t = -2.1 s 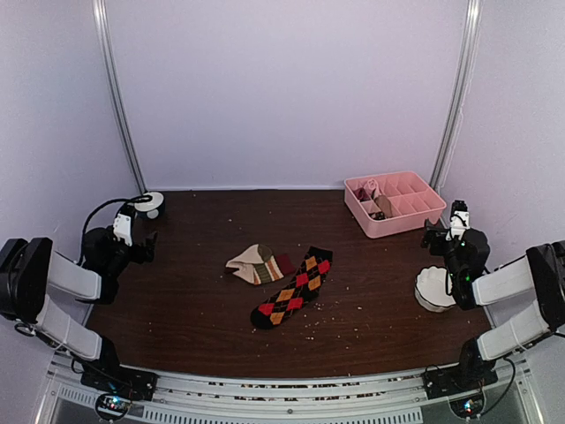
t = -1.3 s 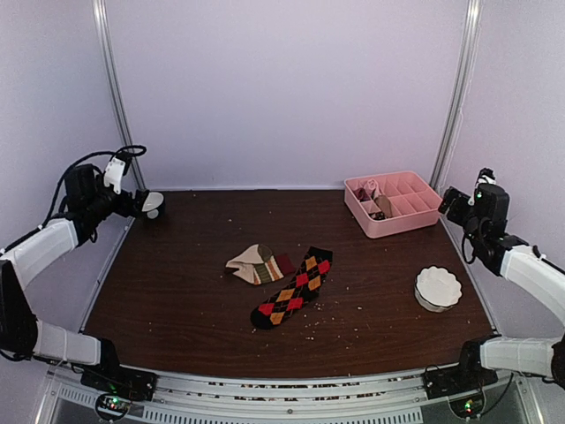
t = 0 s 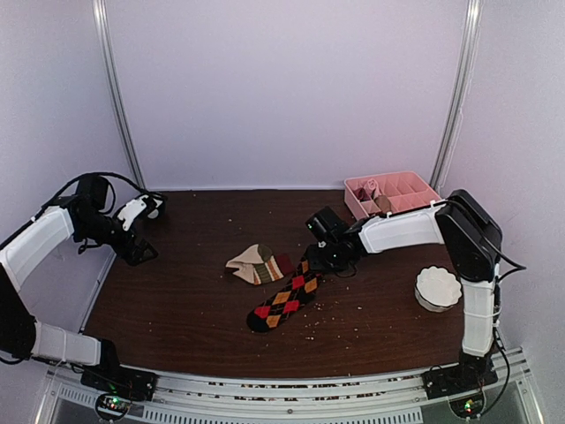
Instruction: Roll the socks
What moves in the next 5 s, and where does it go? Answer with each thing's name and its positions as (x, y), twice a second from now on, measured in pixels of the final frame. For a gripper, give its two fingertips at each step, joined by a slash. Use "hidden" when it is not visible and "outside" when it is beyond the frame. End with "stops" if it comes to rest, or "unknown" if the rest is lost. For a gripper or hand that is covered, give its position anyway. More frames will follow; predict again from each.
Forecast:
black argyle sock: (288, 295) (285, 297) (316, 262) (320, 250) (323, 241) (323, 241) (321, 240) (316, 247) (301, 274) (297, 284) (298, 284)
beige striped sock: (259, 266) (259, 266) (259, 266) (259, 266) (259, 266) (259, 266) (254, 264) (223, 257) (215, 255) (215, 255) hidden
robot's left gripper: (140, 234)/(157, 255) (138, 235)/(155, 257) (147, 237)/(163, 261) (149, 240)/(165, 263) (162, 244)/(176, 266) (220, 235)/(234, 258) (220, 239)/(232, 262) (176, 225)/(190, 249) (184, 222)/(194, 252) (232, 288)/(222, 324) (268, 311)/(260, 329)
robot's right gripper: (310, 264)/(325, 264) (319, 261)/(319, 261) (330, 213)/(330, 213) (328, 182)/(328, 182) (294, 315)/(296, 314) (301, 228)/(316, 227) (301, 259)/(308, 257) (302, 270)/(306, 269) (285, 313)/(291, 310) (287, 308)/(308, 297) (301, 330)/(318, 313)

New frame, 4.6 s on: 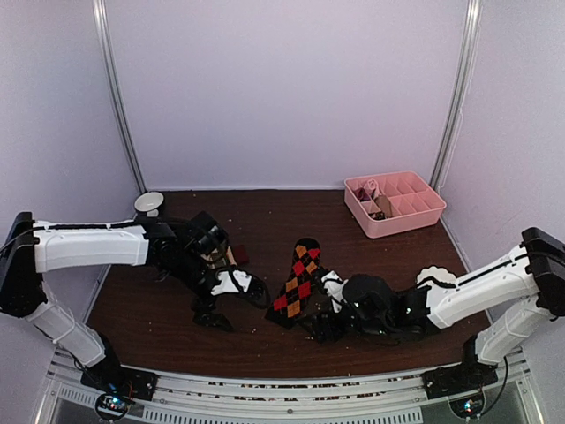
black argyle sock: (297, 284) (298, 284) (299, 284) (296, 289) (288, 301) (288, 300) (288, 300) (288, 300) (290, 297) (295, 293) (298, 289)
robot's left gripper: (244, 295)/(233, 330) (272, 312)/(264, 329) (276, 311)/(269, 325) (274, 319)/(272, 322) (265, 338)/(265, 339) (263, 337)/(262, 337) (262, 336)/(262, 337) (260, 335)/(259, 336) (252, 321)/(244, 339) (266, 323)/(259, 344) (272, 325)/(267, 340)
robot's right gripper: (299, 322)/(320, 306) (302, 333)/(318, 316) (311, 331)/(325, 316) (309, 338)/(322, 320) (284, 353)/(293, 333) (282, 368)/(287, 349) (275, 354)/(280, 340) (274, 347)/(275, 343) (285, 344)/(285, 344) (291, 333)/(291, 333) (286, 334)/(286, 334)

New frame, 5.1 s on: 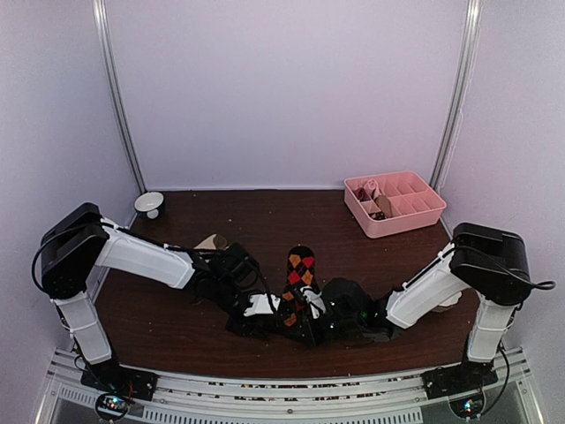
black argyle sock: (298, 290) (298, 290) (299, 291) (295, 295) (290, 299) (289, 299) (289, 298) (290, 297) (289, 296) (290, 294) (292, 291)
robot's left gripper: (273, 323)/(268, 339) (275, 323)/(269, 337) (274, 326)/(269, 339) (274, 331)/(273, 332) (265, 339)/(265, 339) (272, 339)/(272, 340) (274, 341)/(274, 342) (274, 341)/(274, 342) (274, 341)/(274, 342) (263, 323)/(261, 342) (268, 311)/(262, 337)
robot's right gripper: (286, 334)/(286, 334) (286, 335)/(286, 335) (287, 335)/(287, 335) (287, 335)/(289, 335) (313, 314)/(342, 302) (325, 314)/(358, 292) (295, 356)/(306, 332) (283, 342)/(286, 335) (286, 338)/(287, 337) (282, 329)/(282, 329) (290, 329)/(290, 329)

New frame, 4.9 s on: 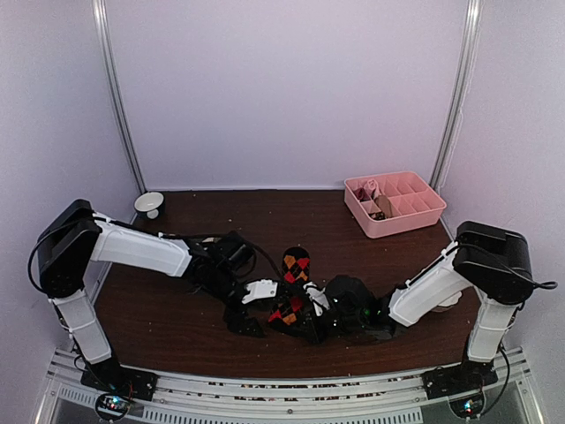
robot's left gripper: (268, 310)/(263, 336) (274, 316)/(266, 335) (270, 324)/(263, 339) (274, 322)/(264, 342) (278, 320)/(269, 335) (273, 321)/(265, 335) (279, 320)/(272, 332) (275, 325)/(273, 328) (270, 329)/(270, 330) (266, 341)/(266, 341) (272, 344)/(271, 344)
robot's right gripper: (290, 329)/(290, 329) (288, 330)/(289, 330) (282, 329)/(282, 329) (284, 323)/(284, 323) (284, 324)/(284, 324) (285, 324)/(285, 324) (286, 325)/(286, 325) (286, 325)/(289, 326) (308, 317)/(326, 315) (367, 287)/(392, 284) (334, 357)/(346, 334)

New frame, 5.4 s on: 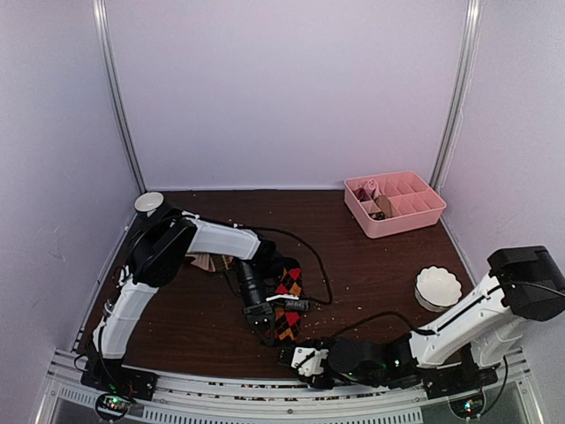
black argyle sock: (287, 301) (287, 301) (287, 301) (288, 297) (291, 295) (295, 293) stops
robot's left gripper: (270, 345)/(270, 345) (270, 345)/(270, 345) (270, 344)/(270, 345) (267, 325)/(261, 332) (257, 306)/(249, 327) (280, 320)/(272, 338) (285, 321)/(280, 331) (283, 319)/(273, 341) (287, 316)/(277, 336) (288, 324)/(282, 336) (285, 328)/(285, 329)
robot's right gripper: (288, 366)/(293, 347) (278, 359)/(281, 345) (280, 351)/(282, 343) (278, 343)/(278, 342) (290, 334)/(290, 334) (294, 331)/(294, 330) stops

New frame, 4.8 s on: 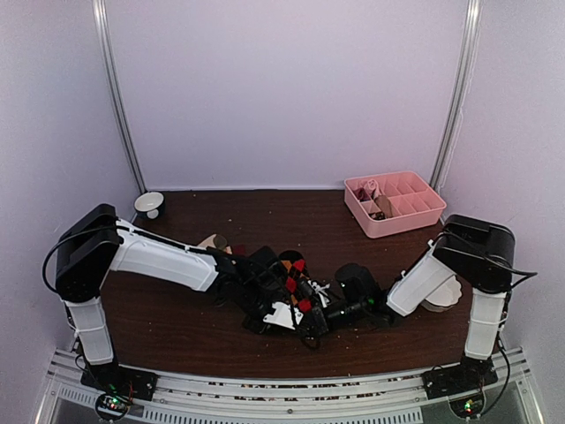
black argyle sock: (297, 288) (289, 295) (281, 303) (281, 304) (281, 303) (281, 302) (281, 300) (283, 295) (284, 291) stops
robot's left gripper: (285, 329)/(284, 330) (272, 331)/(271, 332) (265, 343)/(265, 344) (267, 342)/(267, 342) (267, 343)/(267, 343) (266, 342)/(266, 342) (261, 326)/(258, 335) (264, 312)/(259, 326) (271, 324)/(267, 334) (275, 325)/(272, 331) (278, 325)/(278, 325)
robot's right gripper: (292, 329)/(292, 329) (307, 323)/(322, 313) (354, 272)/(381, 268) (328, 350)/(346, 321) (276, 351)/(281, 335) (275, 345)/(277, 338) (282, 342)/(283, 341) (285, 329)/(286, 328) (284, 329)/(284, 329) (284, 328)/(284, 328) (294, 328)/(297, 326)

